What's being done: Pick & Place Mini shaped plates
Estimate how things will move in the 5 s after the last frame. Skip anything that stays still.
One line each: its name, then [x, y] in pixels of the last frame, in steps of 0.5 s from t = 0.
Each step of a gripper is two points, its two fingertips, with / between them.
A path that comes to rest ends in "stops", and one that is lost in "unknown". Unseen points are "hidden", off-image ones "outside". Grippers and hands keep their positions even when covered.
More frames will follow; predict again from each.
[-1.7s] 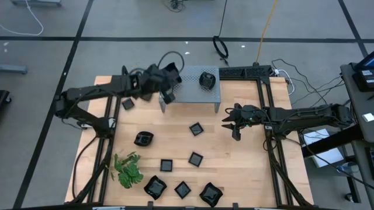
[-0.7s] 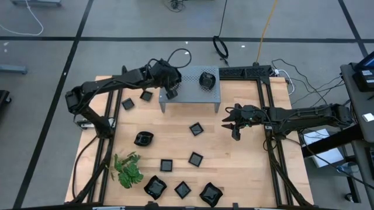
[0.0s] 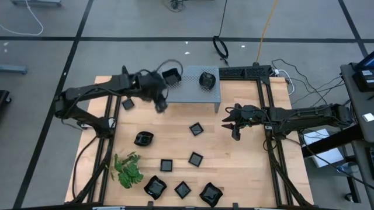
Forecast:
black wavy square bowl: [155, 187] [155, 187] [155, 187] [155, 187] [160, 177] [172, 153] [179, 124] [168, 84] [169, 75] stops
robot's left gripper: [163, 95]/[166, 99] [169, 135]/[169, 141] [168, 158]/[168, 163] [162, 176]/[160, 182] [160, 179]/[158, 183] [169, 178]/[169, 178] [176, 112]/[177, 113] [163, 75]/[163, 75] [166, 69]/[166, 70] [167, 66]/[169, 69] [156, 104]/[157, 111]

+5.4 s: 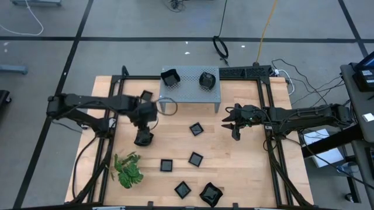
robot's left gripper: [146, 126]/[147, 132] [144, 134]/[146, 141] [147, 135]/[149, 141] [161, 142]/[160, 150] [170, 155]/[168, 163] [169, 161]/[168, 163] [177, 155]/[177, 155] [183, 115]/[183, 115] [167, 145]/[166, 147] [171, 155]/[168, 161] [172, 161]/[170, 165]

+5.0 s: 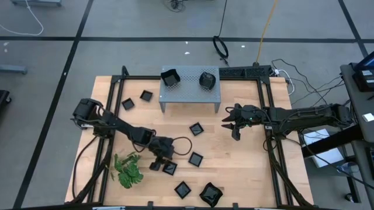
small black square plate: [169, 167] [172, 167] [183, 153] [189, 110] [192, 90] [192, 87] [191, 85] stops
robot's left gripper: [172, 161]/[170, 165] [172, 163]/[172, 163] [183, 148]/[183, 148] [188, 104]/[188, 104] [191, 85]/[191, 85] [190, 83]/[190, 84] [188, 82]/[188, 82] [188, 79]/[189, 83] [190, 90]/[190, 98] [191, 136]/[188, 143] [193, 164]/[189, 171]

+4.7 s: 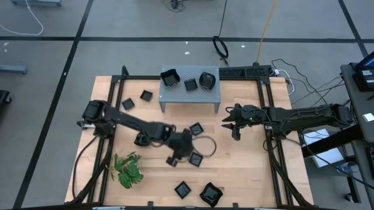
small black square plate: [196, 159] [196, 159] [196, 159] [198, 154] [201, 146] [200, 123] [194, 93] [192, 85] stops
robot's left gripper: [191, 150]/[187, 156] [194, 168]/[190, 174] [197, 162]/[195, 166] [197, 162]/[197, 162] [202, 154]/[202, 154] [201, 127]/[201, 127] [196, 96]/[196, 97] [193, 86]/[193, 87] stops

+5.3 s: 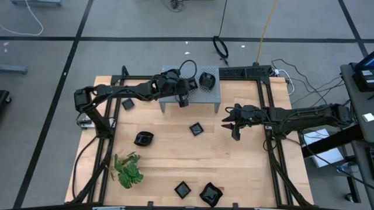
small black square plate: [196, 129] [196, 129] [196, 129] [196, 129] [196, 129] [196, 129] [196, 129] [197, 128] [199, 123] [202, 119] [200, 100]
robot's left gripper: [192, 85]/[193, 87] [194, 83]/[195, 86] [198, 108]/[198, 111] [193, 128]/[192, 131] [193, 141]/[192, 145] [196, 142]/[195, 145] [197, 132]/[194, 139] [196, 127]/[194, 132] [193, 130]/[193, 130] [200, 132]/[199, 132] [200, 101]/[200, 102]

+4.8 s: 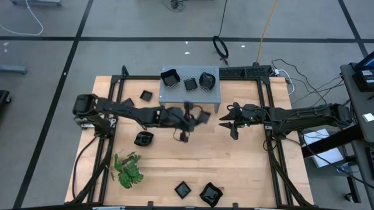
small black square plate: [203, 117] [196, 84] [191, 83] stops
robot's left gripper: [202, 121]/[202, 121] [194, 85]/[194, 86] [190, 83]/[190, 84] [189, 84]/[189, 84] [189, 84]/[189, 84] [189, 83]/[189, 85] [191, 82]/[193, 88] [194, 109]/[194, 115] [186, 146]/[185, 152] [181, 175]/[179, 182] [184, 185]/[182, 196]

